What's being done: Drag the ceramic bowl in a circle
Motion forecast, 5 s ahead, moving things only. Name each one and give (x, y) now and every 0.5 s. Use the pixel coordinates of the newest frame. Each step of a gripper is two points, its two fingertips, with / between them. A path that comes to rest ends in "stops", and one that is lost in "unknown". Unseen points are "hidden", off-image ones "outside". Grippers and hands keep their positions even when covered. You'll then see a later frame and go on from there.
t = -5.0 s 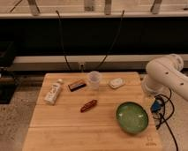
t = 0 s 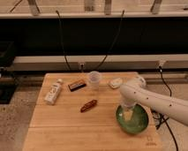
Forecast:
green ceramic bowl: (132, 118) (131, 118) (129, 118) (128, 118) (126, 119) (124, 119) (123, 119) (121, 119) (120, 119) (118, 119) (117, 120)
robot's right gripper: (126, 120)/(119, 102) (124, 119)/(118, 102) (123, 118)/(117, 102) (120, 111)/(117, 106) (114, 108)/(113, 106) (111, 107)/(110, 106) (110, 107)/(109, 106) stops

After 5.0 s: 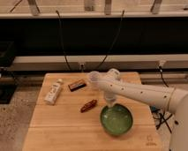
green ceramic bowl: (117, 120) (116, 119) (116, 119) (115, 119) (115, 118) (115, 118) (114, 117) (114, 117) stops
robot's right gripper: (109, 106)/(108, 105) (109, 106)/(108, 105) (109, 106)/(108, 104) (109, 106)/(108, 104) (109, 105)/(108, 104) (109, 105)/(108, 104) (108, 105)/(107, 104) (107, 105)/(106, 104) (106, 105)/(105, 104) (105, 104)/(104, 103) (105, 103)/(104, 102)

